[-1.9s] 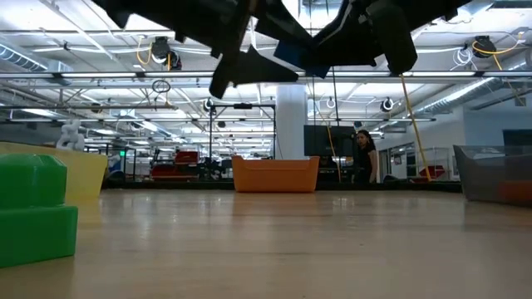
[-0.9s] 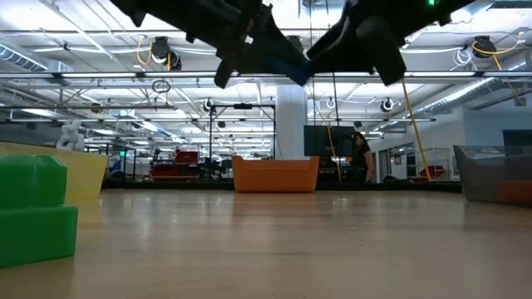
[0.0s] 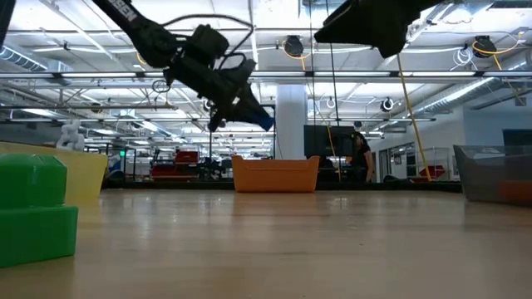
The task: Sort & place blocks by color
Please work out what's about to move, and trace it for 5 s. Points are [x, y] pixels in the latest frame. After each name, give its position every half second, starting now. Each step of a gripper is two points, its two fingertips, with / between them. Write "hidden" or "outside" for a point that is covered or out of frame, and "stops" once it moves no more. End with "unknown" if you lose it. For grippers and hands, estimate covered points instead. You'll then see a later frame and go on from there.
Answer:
green block: [33, 211] [33, 211] [33, 211] [33, 211] [33, 211] [33, 211] [33, 211] [22, 207] [23, 204] [43, 136] [43, 68]
robot's left gripper: [264, 119]/[268, 113] [263, 115]/[273, 109] [259, 105]/[267, 98] [217, 70]/[218, 54] [154, 26]/outside [89, 55]/outside outside outside outside [46, 159]/[34, 164] [45, 84]/[44, 85]
robot's right gripper: [323, 38]/[331, 27] [309, 28]/[317, 15] [324, 34]/[332, 19] [307, 51]/[318, 44] [291, 43]/[288, 61] [294, 36]/[286, 54] [293, 49]/[287, 64] [294, 48]/[288, 64] [296, 53]/[290, 68] [297, 54]/[290, 69] [300, 60]/[293, 74]

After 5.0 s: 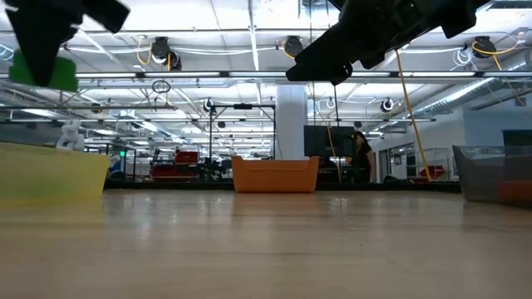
green block: [43, 68] [12, 113] hidden hidden hidden hidden hidden hidden hidden hidden hidden
green block: hidden hidden hidden hidden hidden hidden hidden hidden hidden [13, 85] [40, 99]
robot's left gripper: [45, 84]/[44, 85] outside outside outside outside outside outside outside outside [10, 97]/[3, 97] [54, 108]/[50, 110]

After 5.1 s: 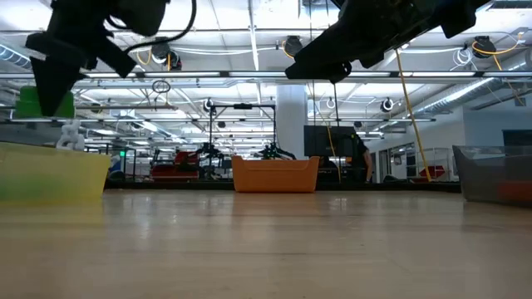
green block: [45, 102] [34, 121] hidden hidden hidden hidden hidden hidden hidden hidden hidden
robot's left gripper: [51, 111]/[47, 114] [39, 128]/[34, 131] [35, 130]/[24, 140] [118, 123]/[120, 121] [108, 171]/[103, 175] [85, 181]/[82, 186] [162, 143]/[163, 145] [235, 127]/[241, 127] [241, 129]/[248, 127] [242, 131]/[248, 130] [265, 106]/[268, 101]
robot's right gripper: [299, 59]/[292, 72] [303, 66]/[295, 78] [303, 65]/[295, 78] [302, 65]/[294, 77] [304, 68]/[296, 80] [304, 68]/[296, 80] [282, 53]/[280, 56] [316, 120]/[314, 117] [311, 141]/[312, 140] [320, 155]/[320, 155] [315, 104]/[315, 104]

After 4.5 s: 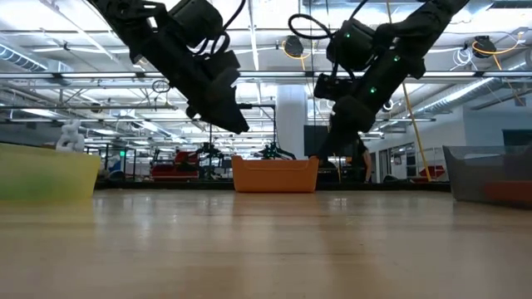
robot's left gripper: [242, 131]/[248, 130] [265, 106]/[268, 101] [227, 88]/[228, 82] [160, 75]/[159, 74] [145, 78]/[145, 78] [134, 77]/[134, 77] [136, 77]/[136, 77] [128, 77]/[128, 77] [117, 67]/[117, 67] stops
robot's right gripper: [320, 155]/[320, 155] [315, 104]/[315, 104] [368, 84]/[368, 84] [399, 81]/[399, 81] [409, 88]/[409, 88] [415, 92]/[415, 92] [419, 90]/[419, 90] [421, 78]/[421, 78] [421, 73]/[421, 73] [420, 76]/[420, 76] [418, 90]/[418, 90]

